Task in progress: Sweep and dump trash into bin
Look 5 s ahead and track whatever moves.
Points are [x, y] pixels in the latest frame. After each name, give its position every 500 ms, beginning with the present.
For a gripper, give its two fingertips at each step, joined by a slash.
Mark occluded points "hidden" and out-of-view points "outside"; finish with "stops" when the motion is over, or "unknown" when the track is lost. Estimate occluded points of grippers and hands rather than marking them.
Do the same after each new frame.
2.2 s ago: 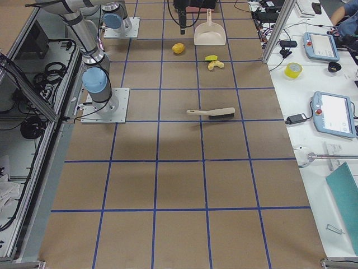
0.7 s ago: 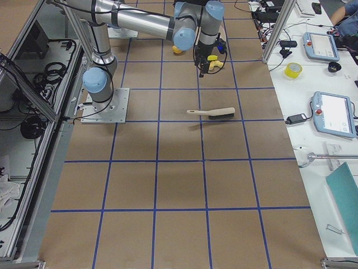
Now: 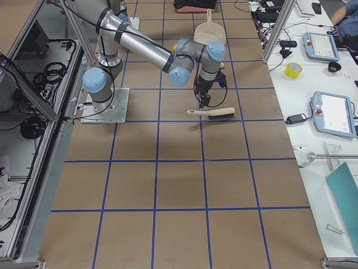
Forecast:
cream hand brush with black bristles: [214, 113] [214, 113] [214, 113] [214, 109] [214, 100] [213, 90] [210, 78] [207, 67] [205, 55] [204, 40] [208, 40]
toy croissant: [216, 64] [216, 64] [216, 64] [216, 64] [216, 64] [216, 64] [217, 63] [218, 61] [219, 58] [220, 50] [220, 49]
robot's left gripper: [205, 0]/[195, 4] [214, 9]/[203, 11] [215, 14]/[204, 15] [214, 18]/[203, 19] [214, 20]/[203, 21] [210, 23]/[205, 23] [208, 23]/[207, 23] stops
robot's right gripper: [196, 94]/[201, 107] [195, 104]/[199, 116] [191, 111]/[194, 121] [192, 114]/[193, 118] [193, 109]/[195, 113] [190, 88]/[191, 91] [184, 70]/[184, 72] [182, 61]/[181, 63] [184, 52]/[184, 54] [184, 39]/[184, 42] [180, 32]/[181, 34]

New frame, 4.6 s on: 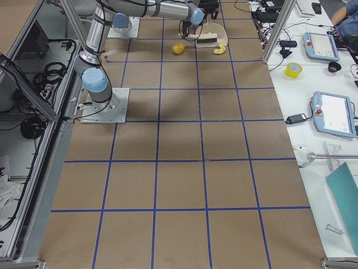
cream hand brush with black bristles: [204, 38] [210, 41] [216, 45] [215, 44] [213, 43] [210, 41] [200, 44] [187, 48] [180, 49] [176, 48] [173, 46]
beige dustpan: [211, 34] [211, 34] [211, 34] [211, 34] [211, 34] [211, 34] [204, 33] [195, 33] [190, 32] [186, 31] [183, 30]
yellow sponge: hidden hidden [209, 40] [209, 39] [208, 38] [208, 36] [202, 35] [193, 35] [188, 34] [184, 32] [182, 31]
toy croissant: [220, 49] [220, 49] [220, 49] hidden hidden hidden hidden [197, 39] [194, 38] [191, 37] [188, 36]
robot's left gripper: [208, 25]/[207, 25] [208, 25]/[207, 25] [208, 25]/[207, 25] [207, 26]/[206, 26] [207, 26]/[206, 26] [207, 26]/[206, 26] [206, 24]/[205, 24] [196, 23]/[195, 23] [186, 20]/[184, 20] stops
robot's right gripper: [183, 36]/[183, 39] [182, 32]/[182, 35] [194, 44]/[195, 46] [200, 51]/[201, 54] [195, 48]/[196, 51] [189, 40]/[190, 43] [187, 37]/[188, 39] [168, 38]/[168, 41] [152, 43]/[150, 45] [148, 41]/[147, 43] [156, 38]/[154, 40]

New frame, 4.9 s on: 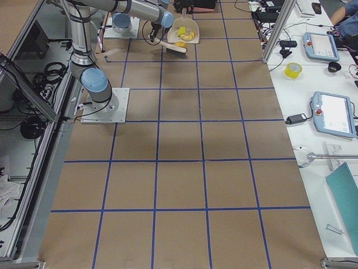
cream hand brush with black bristles: [172, 48] [174, 42] [177, 37] [179, 33] [182, 36] [193, 48] [210, 68] [213, 82] [216, 96] [218, 109] [218, 111]
beige dustpan: [183, 30] [183, 30] [183, 30] [184, 30] [185, 30] [186, 27] [189, 24] hidden hidden hidden hidden
toy croissant: [189, 36] [188, 34] [187, 31] [187, 29] [190, 30] hidden hidden hidden hidden hidden hidden
round orange-yellow toy food: [180, 45] [180, 40] [179, 34] [179, 30] [180, 32] hidden hidden hidden hidden hidden hidden
robot's left gripper: [184, 19]/[183, 19] [184, 19]/[183, 19] [184, 19]/[183, 18] [185, 19]/[184, 19] [185, 19]/[184, 19] [185, 20]/[184, 20] [187, 14]/[186, 14] outside outside outside outside
robot's right gripper: [153, 39]/[152, 42] [159, 32]/[159, 34] [160, 27]/[160, 29] [157, 30]/[157, 32] [158, 32]/[158, 34] [174, 40]/[174, 42] [188, 65]/[188, 67] [194, 89]/[194, 92] [195, 101]/[195, 105] [195, 108]/[196, 111] [195, 110]/[195, 114]

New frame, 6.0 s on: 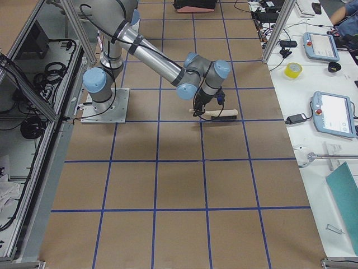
robot's left gripper: outside outside outside outside outside [205, 6]/[204, 6] [208, 17]/[207, 16] [208, 19]/[207, 19] [208, 20]/[206, 19] [213, 14]/[204, 13] [212, 2]/[200, 2]
robot's right gripper: [194, 112]/[194, 116] [194, 108]/[195, 117] [197, 100]/[199, 112] [198, 72]/[200, 83] [199, 32]/[198, 42] [191, 25]/[190, 35] [193, 26]/[192, 36] stops

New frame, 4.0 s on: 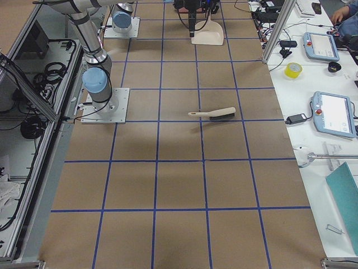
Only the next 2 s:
robot's left gripper: [208, 20]/[206, 19] [213, 13]/[204, 12] [211, 1]/[200, 0] outside outside

